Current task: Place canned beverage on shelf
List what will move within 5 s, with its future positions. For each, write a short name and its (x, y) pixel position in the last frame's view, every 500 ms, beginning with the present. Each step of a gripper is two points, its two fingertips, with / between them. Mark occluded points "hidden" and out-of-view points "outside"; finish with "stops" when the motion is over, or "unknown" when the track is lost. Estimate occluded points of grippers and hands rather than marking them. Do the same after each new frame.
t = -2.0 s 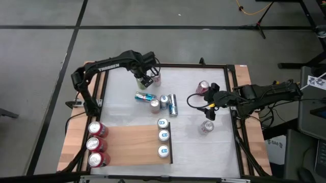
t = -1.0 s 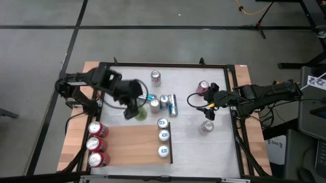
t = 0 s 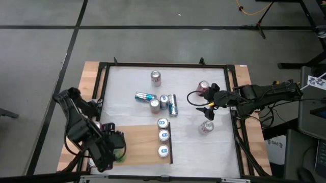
robot's left gripper: (117, 144)/(116, 157) (117, 148)/(116, 161) (117, 148)/(116, 162) (117, 148)/(116, 162) (117, 148)/(116, 162) (116, 148)/(115, 163) (116, 148)/(115, 163) (116, 147)/(115, 162) (119, 147)/(118, 162) (125, 138)/(123, 152) (148, 103)/(144, 116)

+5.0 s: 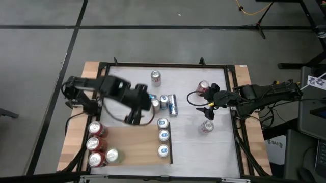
silver and pink can: (155, 106) (155, 106) (155, 106) (155, 106) (155, 106) (155, 106) (155, 106) (152, 104) (144, 100) (136, 104) (125, 125)
robot's left gripper: (148, 103)/(144, 116) (160, 85)/(157, 96) (161, 90)/(157, 100) (158, 99)/(154, 108) (158, 100)/(153, 109) (157, 101)/(153, 110) (156, 101)/(153, 110) (154, 99)/(152, 107) (140, 94)/(140, 104) (131, 95)/(134, 104) (122, 116)/(124, 126)

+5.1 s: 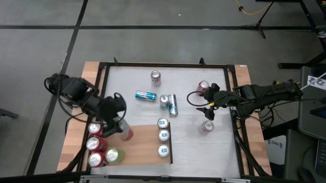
silver and pink can: (123, 130) (117, 137) (114, 140) (113, 140) (113, 140) (113, 140) (112, 140) stops
robot's left gripper: (120, 120)/(122, 130) (113, 129)/(115, 140) (111, 131)/(113, 142) (110, 131)/(111, 143) (110, 131)/(111, 143) (110, 130)/(112, 144) (109, 130)/(111, 143) (121, 124)/(123, 137) (137, 109)/(136, 122) (151, 74)/(152, 87) (160, 62)/(163, 72)

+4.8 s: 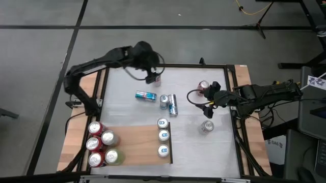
silver can with red lettering: (156, 78) (156, 78) (156, 78) (156, 78) (156, 78) (156, 78) (155, 77) (155, 72) (149, 88) (142, 109) (134, 130)
robot's left gripper: (158, 63)/(160, 74) (160, 66)/(163, 75) (159, 66)/(162, 76) (157, 68)/(160, 77) (157, 69)/(160, 78) (157, 71)/(159, 80) (155, 72)/(157, 79) (155, 65)/(157, 73) (149, 70)/(151, 79) (143, 97)/(144, 107) (135, 120)/(134, 132)

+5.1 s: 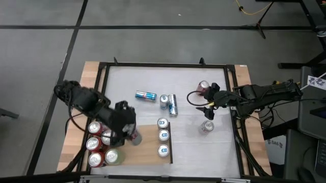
silver can with red lettering: (132, 135) (130, 144) (129, 150) (129, 153) (129, 153) (129, 153) (128, 153) hidden hidden (128, 154) (128, 154)
robot's left gripper: (133, 124)/(132, 136) (131, 138)/(130, 150) (132, 144)/(131, 156) (132, 144)/(131, 157) (132, 144)/(130, 157) (132, 144)/(130, 157) (132, 143)/(131, 158) (131, 145)/(129, 160) (133, 147)/(131, 162) (135, 147)/(133, 162) (147, 133)/(145, 148)

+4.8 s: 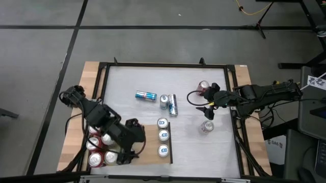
silver can with red lettering: (206, 128) (206, 128) (206, 128) (206, 128) (206, 127) (207, 127) (208, 127) (206, 123) (195, 107) (188, 87) (174, 78)
robot's left gripper: (141, 141)/(138, 157) (155, 115)/(155, 130) (161, 96)/(164, 108) (163, 92)/(167, 103) (163, 91)/(167, 103) (163, 91)/(167, 103) (163, 91)/(167, 103) (163, 91)/(167, 103) (161, 79)/(163, 91) (156, 61)/(160, 71) (153, 60)/(158, 69)
robot's right gripper: (196, 108)/(200, 95) (203, 124)/(202, 112) (210, 124)/(212, 113) (209, 128)/(211, 116) (207, 131)/(210, 118) (207, 130)/(211, 118) (204, 131)/(208, 119) (202, 127)/(206, 118) (190, 114)/(194, 105) (186, 89)/(189, 81) (174, 80)/(175, 71)

